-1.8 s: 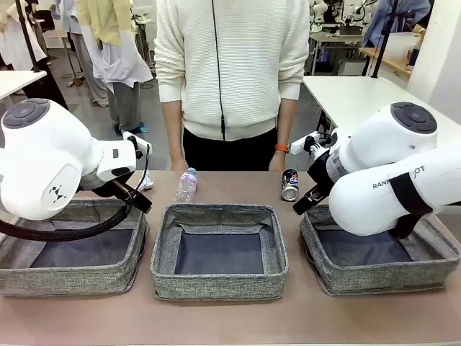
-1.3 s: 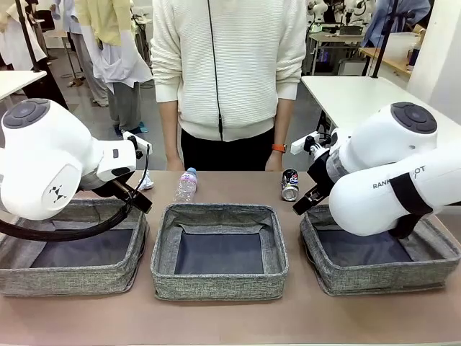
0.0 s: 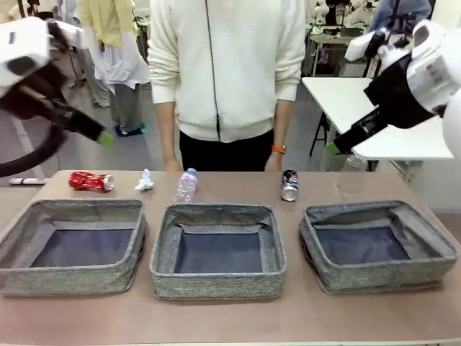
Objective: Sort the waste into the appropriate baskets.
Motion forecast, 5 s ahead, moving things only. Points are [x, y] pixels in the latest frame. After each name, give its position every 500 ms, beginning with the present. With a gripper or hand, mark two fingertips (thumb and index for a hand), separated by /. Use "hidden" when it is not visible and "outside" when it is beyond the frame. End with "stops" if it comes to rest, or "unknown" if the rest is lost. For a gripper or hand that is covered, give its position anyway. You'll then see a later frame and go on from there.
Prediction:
hand on the left: [181, 178]/[176, 188] [181, 178]/[176, 188] [181, 178]/[177, 188] [181, 178]/[177, 188] [192, 164]/[189, 175] [204, 142]/[201, 153] [200, 135]/[192, 150] [199, 142]/[190, 159] stops
robot's left gripper: [111, 144]/[81, 129] [110, 157]/[84, 143] outside/[4, 154] outside outside outside outside outside [16, 117]/[25, 149] [177, 120]/[146, 131] [180, 123]/[148, 133]
robot's right gripper: [354, 132]/[326, 150] [345, 154]/[319, 170] [397, 140]/[400, 128] outside outside outside stops

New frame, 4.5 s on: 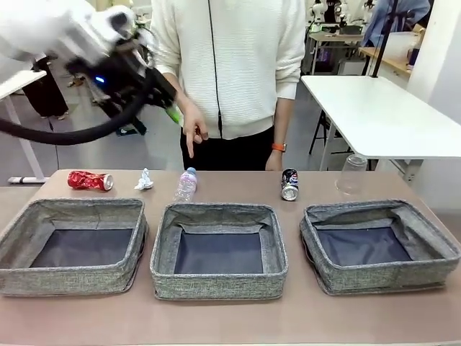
clear plastic bottle with blue cap: [187, 187] [187, 187] [187, 187] [187, 187] [187, 187] [187, 187] [187, 187] [187, 187] [187, 186] [184, 183] [167, 170]
hand on the left: [200, 141]/[192, 158] [200, 141]/[192, 158] [200, 141]/[192, 158] [200, 141]/[192, 158] [200, 141]/[192, 158] [200, 142]/[192, 158] [199, 142]/[191, 159] [198, 143]/[190, 159] [199, 142]/[191, 159] [200, 144]/[193, 160] [201, 154]/[198, 166]
robot's left gripper: [177, 120]/[146, 131] [180, 123]/[148, 133] [180, 127]/[148, 136] [185, 146]/[152, 150] [201, 173]/[172, 174] [202, 174]/[174, 175] [198, 188]/[171, 187] [199, 189]/[178, 189] [192, 192]/[187, 192] [193, 189]/[186, 189] [192, 187]/[185, 187]

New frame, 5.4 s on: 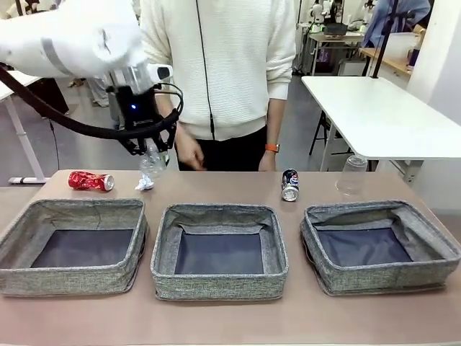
clear plastic bottle with blue cap: [153, 159] [166, 166] [181, 154] [203, 87] [214, 75] [215, 75] [214, 74] [214, 74] [215, 82] [219, 122] [223, 163]
hand on the left: [202, 161]/[202, 171] [180, 168]/[176, 177] [162, 174]/[157, 183] [166, 176]/[162, 187] [180, 177]/[176, 187] [192, 176]/[187, 187] [199, 174]/[194, 185] [208, 172]/[202, 185] [226, 175]/[219, 196] stops
hand on the right: [259, 177]/[263, 187] [254, 175]/[258, 186] [251, 174]/[255, 185] [254, 175]/[258, 186] [264, 178]/[268, 188] [275, 179]/[278, 190] [280, 180]/[283, 191] [272, 179]/[274, 190] stops
robot's left gripper: [164, 165]/[155, 167] [193, 171]/[183, 174] [194, 168]/[183, 170] [215, 82]/[201, 81] [227, 88]/[214, 87] [227, 84]/[214, 83] [227, 84]/[214, 84] [227, 84]/[214, 84] [227, 84]/[214, 84] [227, 84]/[214, 84] [232, 154]/[220, 153]

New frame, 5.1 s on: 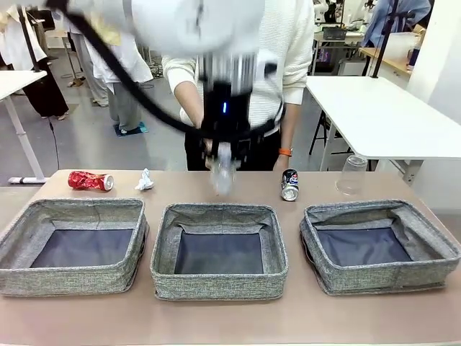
clear plastic bottle with blue cap: [223, 171] [232, 206] [233, 252] [230, 254] stops
hand on the left: [226, 174]/[219, 195] [226, 174]/[219, 195] [223, 174]/[218, 193] [214, 171]/[208, 185] [188, 174]/[183, 186] [171, 176]/[167, 187] [174, 177]/[170, 187] [185, 177]/[181, 187] [194, 176]/[189, 187] [189, 176]/[185, 187] [188, 176]/[184, 187]
hand on the right: [273, 178]/[276, 189] [274, 179]/[276, 189] [274, 180]/[277, 190] [271, 180]/[274, 190] [262, 178]/[265, 189] [257, 178]/[260, 189] [262, 179]/[265, 190] [272, 180]/[275, 191] [276, 168]/[277, 176] [297, 146]/[308, 155] [320, 138]/[343, 150]
robot's left gripper: [232, 178]/[221, 177] [252, 214]/[221, 212] [250, 209]/[221, 207] [259, 207]/[219, 205] [190, 163]/[153, 174] [43, 139]/[33, 177] outside outside outside stops

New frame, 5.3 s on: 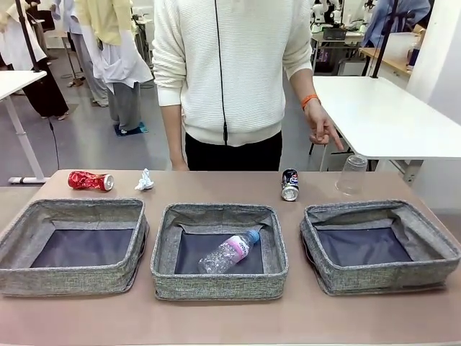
robot's right gripper: outside [443, 155]/[448, 141] [435, 180]/[450, 192] [398, 165]/[417, 180] [387, 149]/[395, 164] [389, 149]/[389, 162] [373, 159]/[372, 171] [357, 166]/[358, 178] [345, 172]/[347, 183] [343, 174]/[344, 182] [343, 176]/[343, 179]

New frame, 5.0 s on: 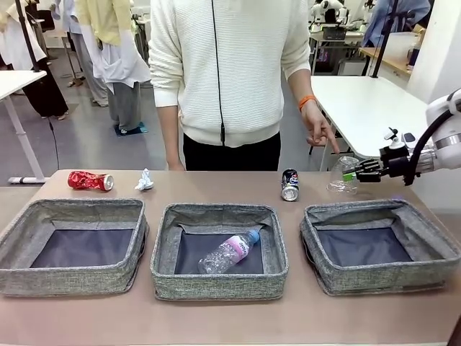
clear plastic cup: [344, 176] [349, 174] [382, 136] [391, 125] [380, 154] [364, 162] [342, 139] [320, 115] [316, 110] [316, 111] [257, 93]
hand on the left: [184, 176]/[180, 187] [183, 176]/[179, 187] [176, 177]/[171, 187] [167, 177]/[163, 187] [168, 177]/[164, 187] [172, 177]/[168, 187] [179, 177]/[175, 187] [186, 177]/[182, 187] stops
hand on the right: [316, 140]/[338, 153] [313, 138]/[336, 151] [281, 163]/[294, 168] [260, 171]/[267, 178] [260, 172]/[265, 181] [262, 174]/[266, 184] [267, 177]/[271, 187] [273, 179]/[276, 190] stops
robot's right gripper: [343, 176]/[343, 179] [346, 176]/[346, 176] [378, 140]/[378, 140] [387, 131]/[387, 130] [364, 184]/[364, 184] [369, 173]/[369, 173] [347, 136]/[347, 136] [321, 115]/[321, 115] [321, 115]/[321, 115] [312, 110]/[312, 110] [254, 87]/[254, 87]

